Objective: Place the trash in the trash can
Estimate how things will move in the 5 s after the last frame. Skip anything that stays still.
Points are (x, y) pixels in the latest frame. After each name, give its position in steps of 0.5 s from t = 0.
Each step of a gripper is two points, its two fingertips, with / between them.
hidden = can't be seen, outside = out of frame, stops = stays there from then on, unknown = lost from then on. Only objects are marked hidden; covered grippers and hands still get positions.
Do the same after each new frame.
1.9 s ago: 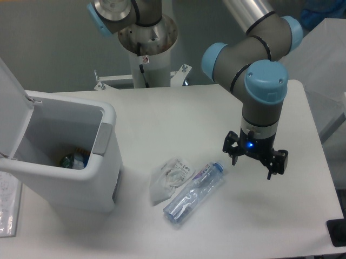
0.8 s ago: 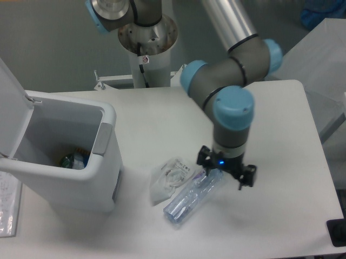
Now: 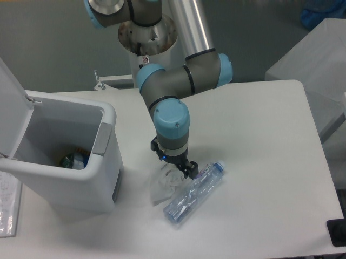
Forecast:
crumpled white plastic wrapper: (170, 180) (170, 180) (168, 180) (165, 178) (175, 178) (172, 179) (128, 158) (76, 139) (70, 147) (82, 160) (82, 160)
gripper: (185, 175)/(163, 158) (174, 177)/(157, 164) (164, 171)/(164, 171) (167, 166)/(167, 166) (172, 167)/(172, 167) (171, 170)/(171, 170) (131, 142)/(131, 142) (70, 124)/(70, 124) (70, 126)/(34, 99) (117, 140)/(77, 116) (194, 197)/(153, 181)

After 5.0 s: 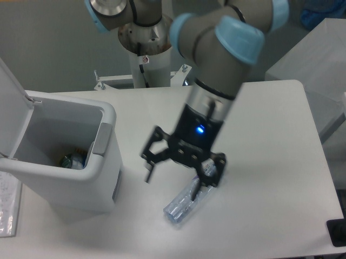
gripper: (194, 197)/(153, 181) (239, 213)/(202, 203) (235, 217)/(200, 208) (225, 214)/(194, 200) (208, 217)/(181, 201) (198, 221)/(172, 204) (195, 221)/(169, 204) (189, 221)/(164, 204) (187, 219)/(168, 207) (184, 219)/(170, 209) (193, 217)/(178, 208)

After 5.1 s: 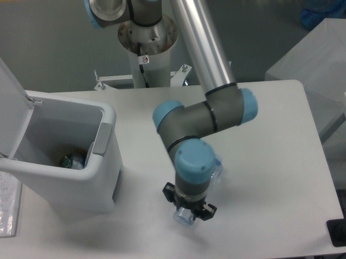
clear plastic bottle: (198, 190) (196, 182) (194, 173) (168, 156) (112, 129) (61, 125) (51, 124) (75, 145) (82, 151) stops
gripper: (195, 217)/(180, 208) (207, 216)/(189, 208) (209, 195)/(188, 186) (191, 166)/(168, 153) (127, 133)/(106, 112) (55, 135)/(38, 113) (54, 130)/(37, 106) (67, 135)/(41, 97) (138, 132)/(103, 98) (201, 159)/(161, 134) (258, 178)/(219, 168)

